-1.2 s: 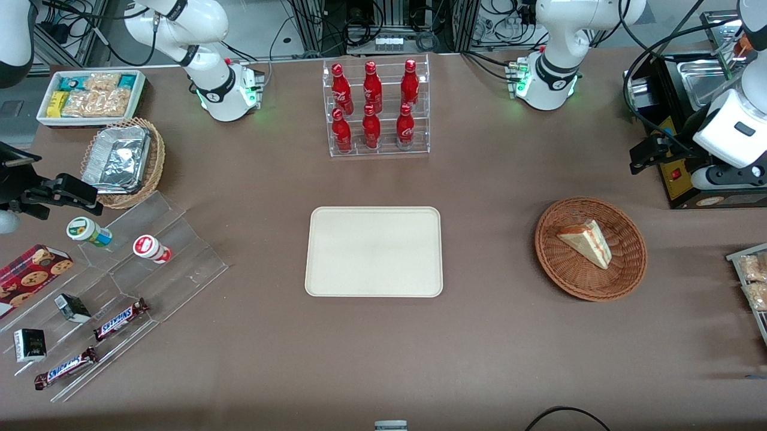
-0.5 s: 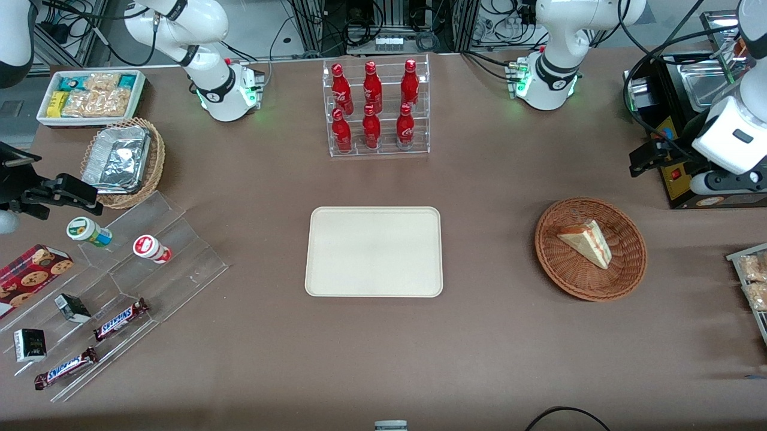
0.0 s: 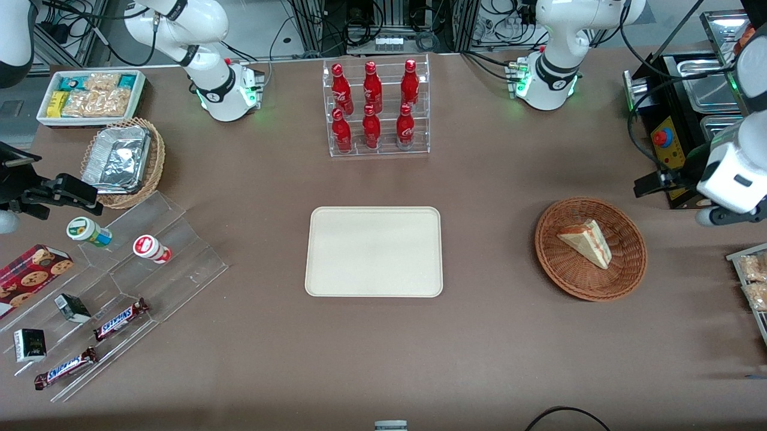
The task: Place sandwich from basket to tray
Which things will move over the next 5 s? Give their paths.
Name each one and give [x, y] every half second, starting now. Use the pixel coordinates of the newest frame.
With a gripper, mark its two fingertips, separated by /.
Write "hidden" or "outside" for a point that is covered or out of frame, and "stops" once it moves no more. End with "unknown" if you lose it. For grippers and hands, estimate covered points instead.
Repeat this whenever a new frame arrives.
triangular sandwich: [588, 243] [588, 243] [588, 243] [588, 243] [588, 243] [581, 243] [547, 244] [500, 247] [458, 250] [417, 254] [410, 255]
gripper: [638, 191]/[683, 183] [615, 214]/[651, 198] [593, 229]/[619, 207] [590, 237]/[610, 213] [579, 250]/[595, 226] [579, 243]/[586, 232] [548, 239]/[555, 233] [477, 230]/[485, 228] [428, 236]/[434, 236] [409, 248]/[415, 247] [406, 247]/[414, 247]

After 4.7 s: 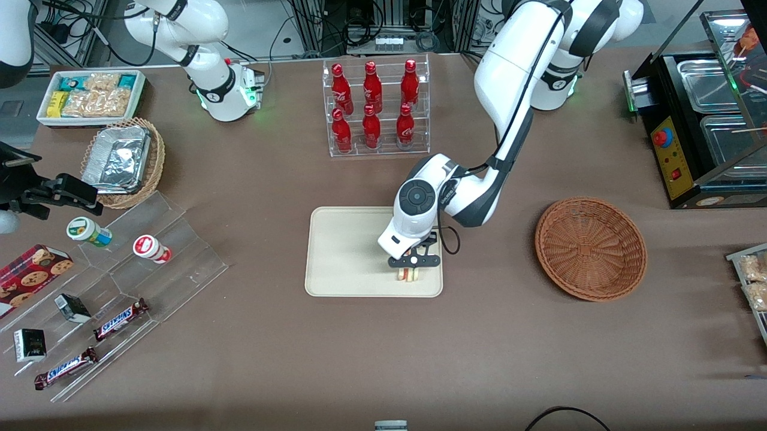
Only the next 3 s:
gripper: [407, 248]/[413, 248] [403, 247]/[421, 246] [416, 251]/[449, 244] [500, 239]/[539, 229] [578, 220]/[621, 214] [613, 187]/[661, 183] [635, 152]/[686, 147]

